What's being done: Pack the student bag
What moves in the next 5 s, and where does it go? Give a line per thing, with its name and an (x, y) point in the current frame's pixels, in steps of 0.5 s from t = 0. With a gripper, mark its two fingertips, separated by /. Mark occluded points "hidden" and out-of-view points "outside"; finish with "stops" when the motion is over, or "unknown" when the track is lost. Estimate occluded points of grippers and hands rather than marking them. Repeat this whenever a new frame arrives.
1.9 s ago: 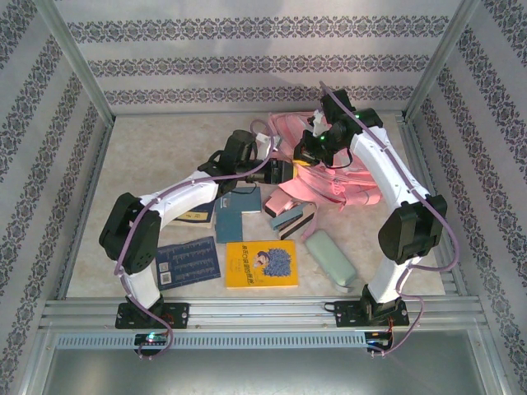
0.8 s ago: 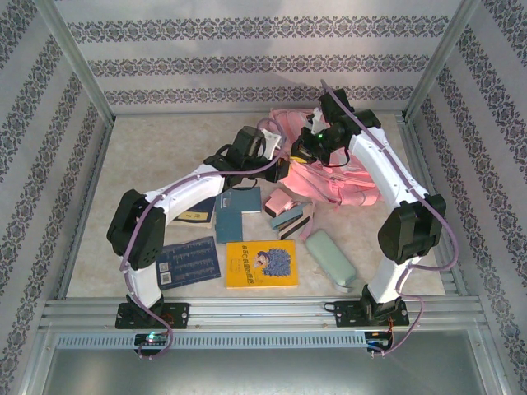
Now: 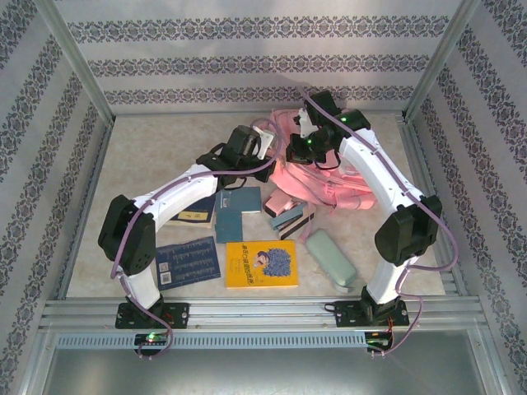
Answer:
robot's left gripper: (272, 164)/(272, 164) (267, 170)/(277, 175) (275, 175)/(280, 182) (276, 176)/(280, 182) (266, 187)/(273, 193) (292, 182)/(298, 187) (291, 172)/(298, 176) (286, 167)/(295, 172) (286, 165)/(287, 166) (284, 165)/(284, 165) (280, 166)/(280, 167)
robot's right gripper: (290, 160)/(290, 160) (290, 164)/(291, 164) (295, 168)/(295, 168) (298, 167)/(298, 168) (300, 167)/(300, 167) (298, 165)/(298, 165) (296, 159)/(296, 159) (291, 157)/(292, 157) stops

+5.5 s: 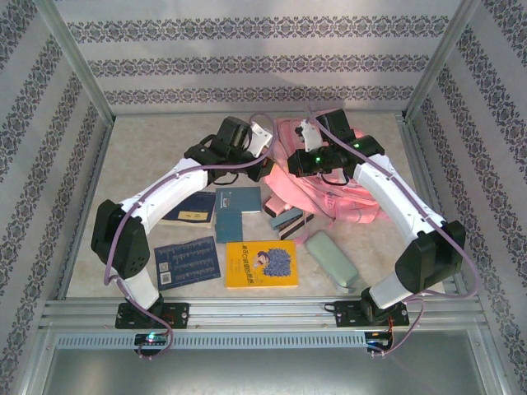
pink backpack: (324, 171) (320, 170) (316, 169) (312, 165) (313, 159) (296, 142) (295, 142) (295, 141) (295, 141) (297, 144) (302, 148)
robot's left gripper: (271, 165)/(271, 165) (267, 159)/(267, 159) (265, 151)/(265, 151) (261, 141)/(262, 141) (265, 138)/(265, 138) (270, 160)/(270, 160) (280, 162)/(280, 162) (281, 164)/(281, 164) (280, 165)/(280, 165) (275, 171)/(275, 171) (259, 167)/(259, 167)
robot's right gripper: (290, 168)/(290, 168) (288, 168)/(289, 167) (292, 174)/(299, 171) (331, 197)/(332, 197) (317, 205)/(317, 205) (334, 159)/(338, 160) (307, 164)/(313, 177) (307, 153)/(311, 167) (308, 162)/(308, 163) (315, 163)/(315, 163) (330, 153)/(331, 153)

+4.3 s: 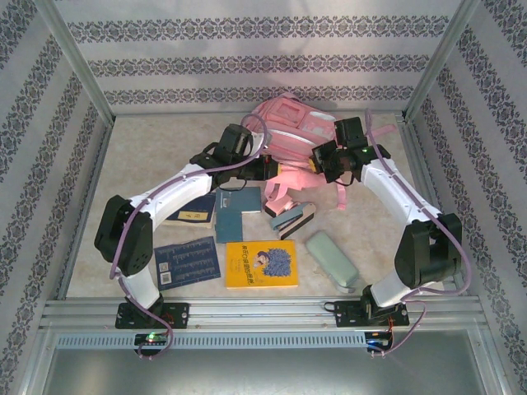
pink backpack: (295, 142) (300, 146) (305, 151) (306, 154) (307, 156) (308, 155) (307, 155) (303, 159) (297, 161) (278, 162) (261, 156)
small pink and black box: (278, 203) (278, 203) (278, 203) (278, 203) (278, 203) (278, 203) (278, 203) (277, 203) (272, 202) (257, 201) (243, 198)
teal book with white title: (238, 200) (238, 200) (238, 200) (238, 200) (238, 200) (238, 200) (238, 200) (238, 200) (236, 200) (225, 200) (211, 199)
navy book with yellow label: (186, 208) (186, 208) (186, 208) (186, 208) (186, 208) (186, 208) (186, 208) (186, 208) (184, 208) (173, 209) (159, 210)
robot's left gripper: (278, 170)/(278, 170) (266, 171)/(267, 171) (267, 164)/(267, 164) (278, 171)/(278, 171) (279, 174)/(279, 174) (277, 176)/(277, 176) (259, 163)/(260, 163) (253, 144)/(255, 143) (222, 141)/(232, 136) (194, 159)/(207, 152) (200, 173)/(216, 170)
robot's right gripper: (312, 163)/(313, 164) (321, 159)/(322, 160) (323, 141)/(332, 150) (297, 152)/(304, 168) (292, 159)/(297, 175) (301, 168)/(302, 169) (307, 163)/(307, 164) (309, 155)/(309, 156) (300, 140)/(301, 140) (251, 129)/(252, 129) (253, 141)/(270, 139)

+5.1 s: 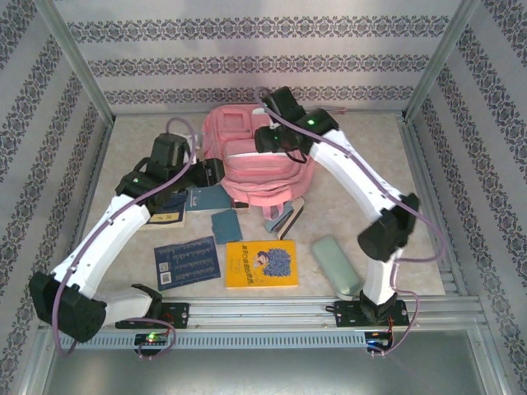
pink backpack: (259, 155) (259, 154) (258, 153) (256, 150) (256, 149) (251, 152) (246, 157) (248, 166) stops
robot's left gripper: (205, 170)/(222, 168) (240, 166)/(257, 184) (254, 164)/(266, 183) (258, 166)/(263, 172) (262, 149)/(262, 149) (238, 114)/(238, 115) (228, 113)/(228, 113) (241, 133)/(242, 133) (242, 135)/(260, 139) (251, 143)/(271, 155) (258, 145)/(260, 146)
robot's right gripper: (263, 142)/(280, 140) (309, 176)/(328, 178) (317, 191)/(334, 195) (313, 194)/(330, 199) (313, 192)/(329, 197) (307, 178)/(321, 186) (307, 172)/(313, 177) (277, 149)/(277, 149) (261, 133)/(261, 134) stops

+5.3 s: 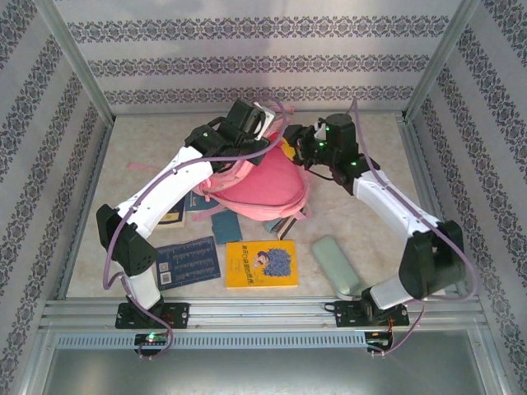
pink backpack: (250, 165) (248, 162) (248, 162) (248, 162) (248, 162) (248, 162) (247, 163) (246, 163) (245, 162) (241, 157) (235, 148)
mint green pencil case: (336, 265) (336, 265) (336, 265) (337, 261) (329, 235) (329, 230) (320, 204) (311, 177) hidden hidden hidden
robot's left gripper: (258, 143)/(258, 143) (251, 142)/(251, 142) (254, 143)/(254, 143) (254, 143)/(255, 143) (254, 143)/(254, 143) (254, 146)/(255, 146) (254, 145)/(254, 145) (250, 131)/(251, 131) (251, 126)/(251, 126) (245, 121)/(245, 121) (236, 105)/(236, 105)
robot's right gripper: (280, 135)/(283, 146) (303, 190)/(320, 196) (313, 245)/(344, 243) (319, 254)/(344, 253) (316, 215)/(342, 222) (316, 228)/(343, 236) (321, 223)/(338, 230) (291, 167)/(303, 177) (243, 138)/(257, 158) (250, 139)/(271, 154) (276, 158)/(295, 164)

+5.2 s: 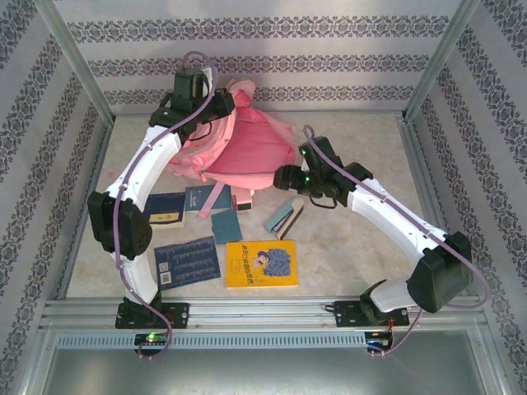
blue and white stapler: (286, 218) (286, 218) (286, 218) (287, 218) (305, 212) (287, 172) (259, 149) (237, 150) hidden hidden hidden
small pink and black box: (241, 197) (241, 197) (241, 197) (241, 197) (241, 197) (241, 197) (241, 197) (241, 197) (252, 197) (263, 198) (263, 198)
teal book with white title: (208, 198) (208, 198) (208, 198) (208, 198) (208, 198) (208, 198) (208, 198) (208, 198) (217, 202) (226, 206) (226, 206)
small teal wallet: (226, 226) (226, 226) (226, 226) (226, 226) (226, 226) (226, 226) (226, 226) (226, 226) (234, 228) (246, 230) (246, 230)
robot's left gripper: (231, 101)/(232, 101) (241, 113)/(241, 113) (240, 117)/(240, 117) (241, 119)/(241, 119) (240, 119)/(240, 119) (235, 115)/(235, 115) (236, 114)/(236, 114) (235, 108)/(235, 108) (231, 106)/(232, 106) (233, 102)/(233, 102) (233, 102)/(233, 102)
robot's right gripper: (279, 180)/(299, 185) (292, 215)/(305, 224) (286, 218)/(295, 224) (291, 221)/(294, 223) (310, 216)/(312, 217) (300, 175)/(303, 177) (259, 154)/(261, 156) (220, 133)/(232, 146) (224, 140)/(240, 149) (246, 187)/(269, 187) (252, 201)/(278, 193)

